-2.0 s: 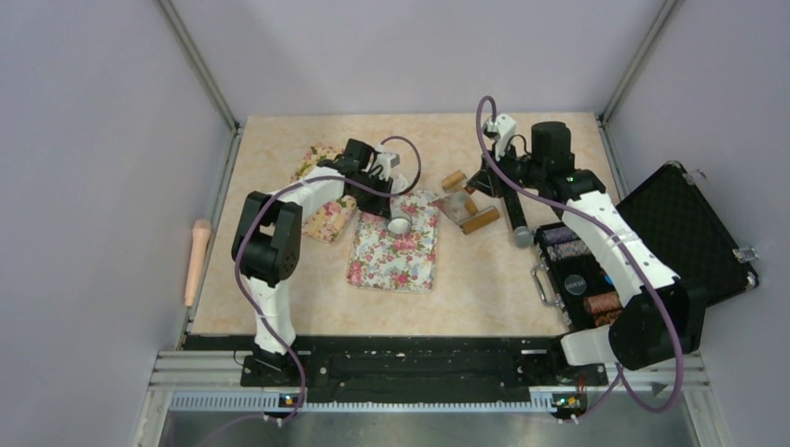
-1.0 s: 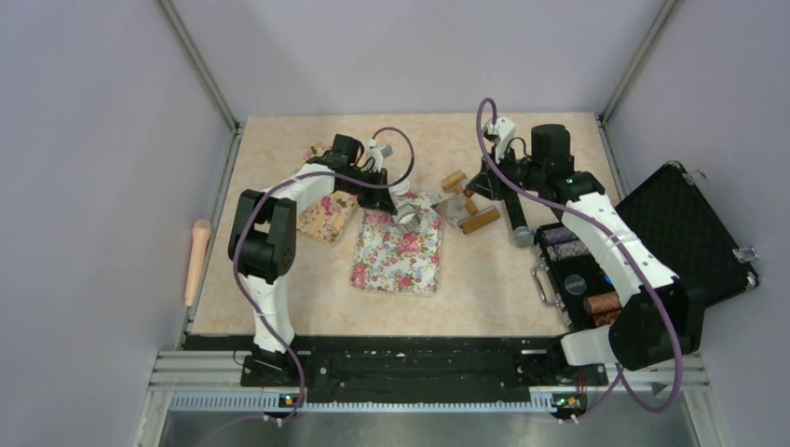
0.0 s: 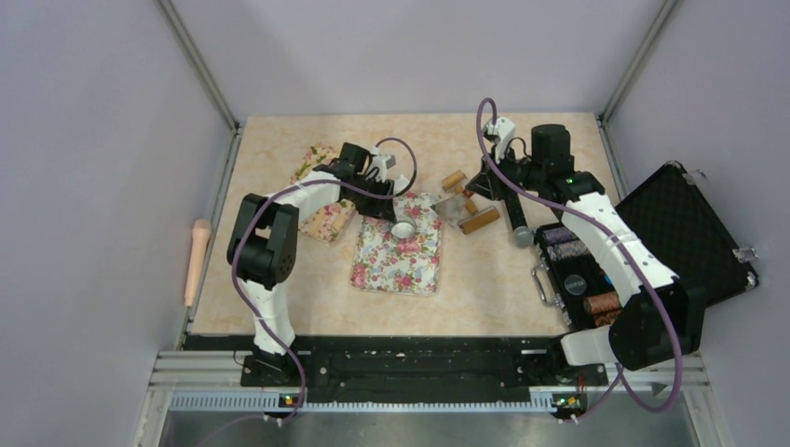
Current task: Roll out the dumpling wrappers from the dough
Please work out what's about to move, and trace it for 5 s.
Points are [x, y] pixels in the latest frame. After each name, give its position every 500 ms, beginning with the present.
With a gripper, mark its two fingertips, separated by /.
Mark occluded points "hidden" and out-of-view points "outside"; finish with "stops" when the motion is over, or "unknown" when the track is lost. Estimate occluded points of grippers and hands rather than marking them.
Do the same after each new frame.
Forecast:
round white dough wrapper: [402, 230] [404, 228] [410, 230] [414, 231] [413, 228] [411, 224] stops
metal ring cutter: [402, 228] [404, 225] [410, 228] [414, 230] [412, 226] [410, 222] stops
metal scraper with wooden handle: [457, 202] [457, 204] [457, 204] [457, 204] [457, 204] [456, 203] [451, 202] [446, 201] [441, 200] stops
right gripper: [468, 186]/[474, 194] [468, 188]/[474, 195] [468, 188]/[474, 195] [468, 188]/[474, 195] [468, 188]/[474, 195] [467, 188]/[473, 195] [461, 187]/[467, 194] [456, 186]/[462, 194] [451, 186]/[456, 193] stops

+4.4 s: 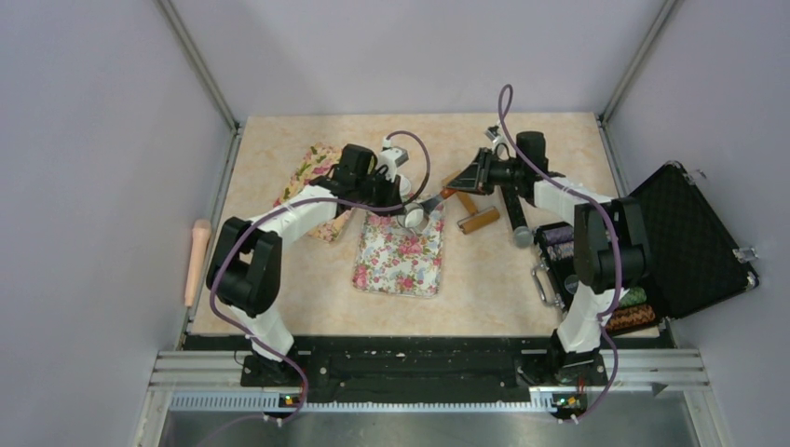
metal scraper with wooden handle: [437, 199] [439, 197] [442, 196] [444, 194] [447, 193] [449, 191] [451, 190] [454, 188] [456, 187] stops
right gripper: [447, 185]/[452, 193] [449, 183]/[455, 191] [452, 181]/[457, 189] [455, 179]/[460, 187] [457, 177]/[463, 185] [460, 175]/[466, 183] [463, 174]/[468, 181] [465, 172]/[471, 179] [468, 170]/[474, 177] [471, 168]/[477, 175] [473, 166]/[479, 173]

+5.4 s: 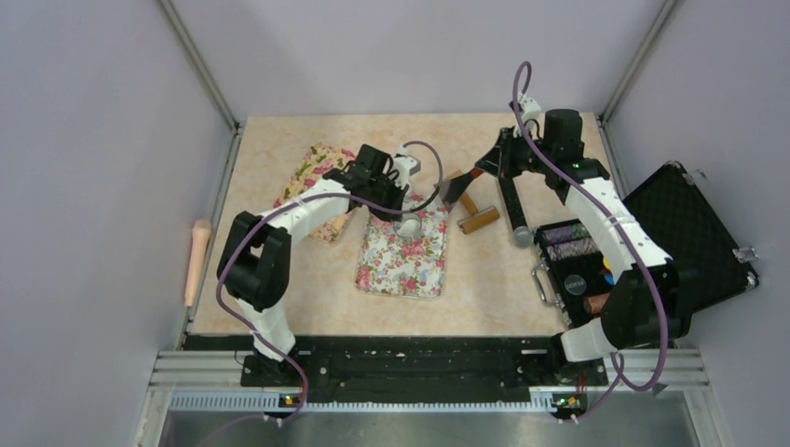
metal scraper with wooden handle: [463, 183] [462, 184] [461, 186] [460, 187] [459, 188] [458, 190] [457, 191] [456, 193] stops

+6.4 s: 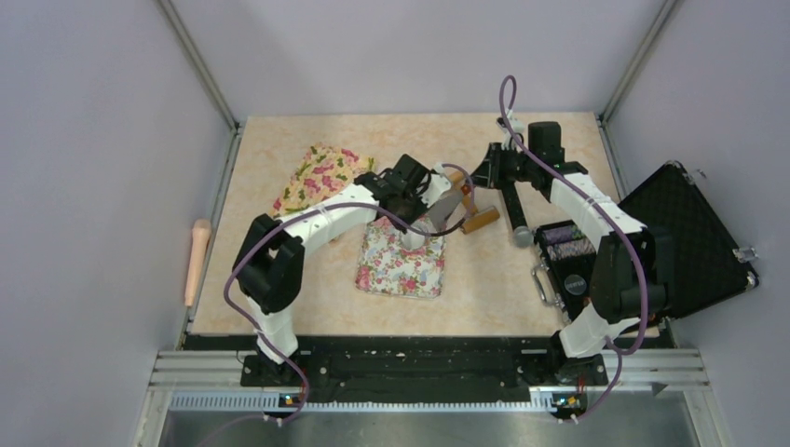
metal ring cutter: [413, 236] [408, 231] [403, 226] [397, 221] [392, 216] [386, 211] [381, 207] [377, 205] [377, 209] [383, 215] [384, 216]
metal scraper with wooden handle: [451, 201] [449, 202] [448, 202] [447, 203] [446, 204] [445, 204] [444, 205] [444, 207] [443, 213] [436, 219] [431, 220]
left gripper: [402, 231]/[410, 228] [397, 226]/[404, 224] [391, 222]/[398, 219] [385, 217]/[392, 214] [379, 213]/[387, 210] [373, 208]/[381, 205] [368, 204]/[375, 200] [364, 203]/[371, 200] [364, 208]/[371, 205] [368, 218]/[376, 215] [369, 220]/[377, 217]
right gripper: [470, 178]/[475, 186] [469, 178]/[474, 186] [467, 179]/[472, 186] [465, 179]/[471, 186] [464, 179]/[469, 186] [462, 180]/[468, 186] [460, 180]/[466, 186] [458, 183]/[465, 189] [456, 190]/[463, 196] [456, 197]/[461, 204] [453, 197]/[457, 204]

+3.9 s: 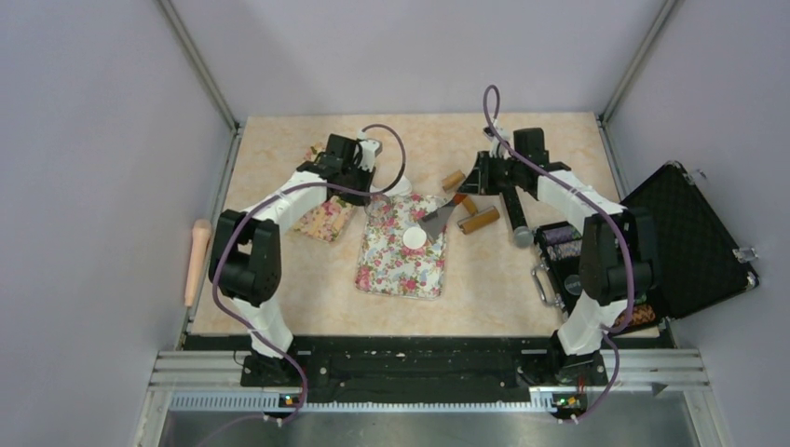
round white dough wrapper: [415, 237] [406, 241] [400, 242] [397, 243] [395, 245] [391, 248] [379, 258] [373, 266] [370, 272] [369, 276] [364, 279]
metal scraper with wooden handle: [444, 212] [437, 218] [431, 220] [428, 222] [426, 225] [422, 227] [411, 234] [402, 242] [398, 247] stops
left gripper: [363, 206]/[370, 204] [368, 216]/[375, 214] [369, 220]/[377, 217] [369, 215]/[377, 212] [369, 207]/[377, 204] [374, 203]/[385, 201] [358, 198]/[370, 193] [346, 221]/[357, 219] [346, 223]/[357, 222] [346, 223]/[357, 222] [329, 214]/[340, 211]
right gripper: [457, 189]/[463, 195] [456, 196]/[461, 203] [453, 197]/[458, 204] [450, 199]/[455, 206] [448, 202]/[453, 209] [442, 204]/[447, 211] [429, 211]/[434, 218] [421, 218]/[426, 226] [415, 224]/[421, 230] stops

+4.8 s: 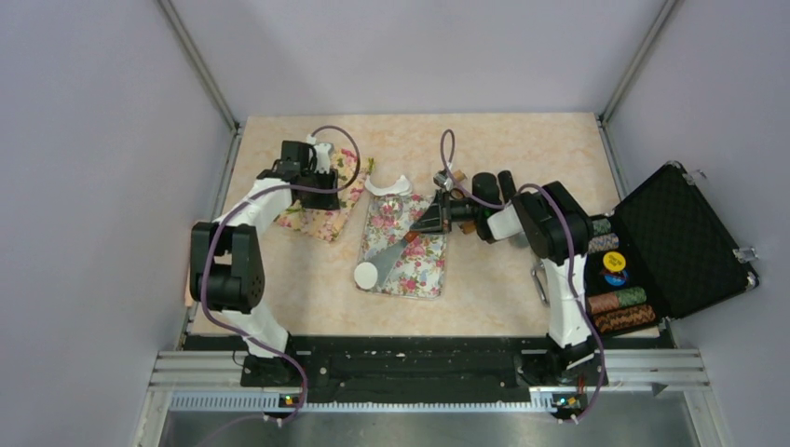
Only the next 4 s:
round white dough wrapper: [365, 275] [363, 285] [360, 294] stops
left gripper: [328, 210]/[339, 207] [329, 219]/[340, 217] [330, 229]/[341, 227] [339, 255]/[350, 253] [345, 273]/[356, 270] [354, 284]/[364, 280] stops

